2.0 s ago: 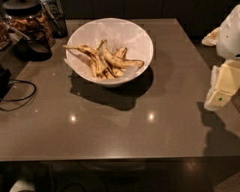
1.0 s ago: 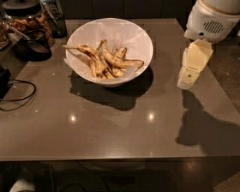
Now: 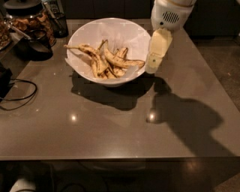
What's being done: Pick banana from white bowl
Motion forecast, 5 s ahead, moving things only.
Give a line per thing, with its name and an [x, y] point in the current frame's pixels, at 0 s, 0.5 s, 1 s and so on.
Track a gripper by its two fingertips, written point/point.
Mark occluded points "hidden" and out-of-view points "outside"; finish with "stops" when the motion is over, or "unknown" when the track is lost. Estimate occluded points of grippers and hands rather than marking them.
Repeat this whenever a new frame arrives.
robot gripper: [150, 72]/[149, 62] [130, 55]/[130, 46] [119, 50]/[120, 41] [115, 51]/[116, 43] [119, 58]/[118, 49] [120, 63]/[120, 53] [121, 66]/[120, 56] [121, 67]/[120, 57] [120, 69]/[119, 59] [121, 68]/[120, 58] [124, 67]/[122, 57]

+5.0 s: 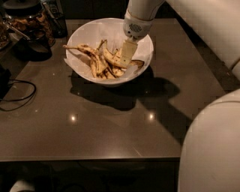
robot gripper: [124, 67]/[122, 57] [124, 66]/[123, 57] [125, 66]/[123, 57] [122, 67]/[121, 57] [119, 67]/[119, 57] [118, 67]/[118, 57] [117, 69]/[117, 58] [117, 69]/[118, 59] [117, 67]/[118, 59] stops

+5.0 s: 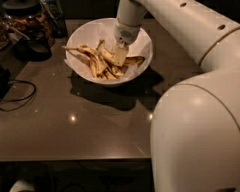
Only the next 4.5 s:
spotted yellow banana: [120, 59] [120, 56] [120, 52] [119, 50] [118, 50] [116, 50] [122, 63] [121, 66] [122, 70] [123, 73]
robot gripper: [118, 66]/[119, 59] [118, 63]/[119, 55] [119, 60]/[119, 52] [119, 58]/[119, 50] [118, 59]/[118, 51] [117, 59]/[117, 51] [125, 73]/[124, 64] [124, 76]/[123, 67] [126, 82]/[125, 72] [127, 85]/[126, 75]

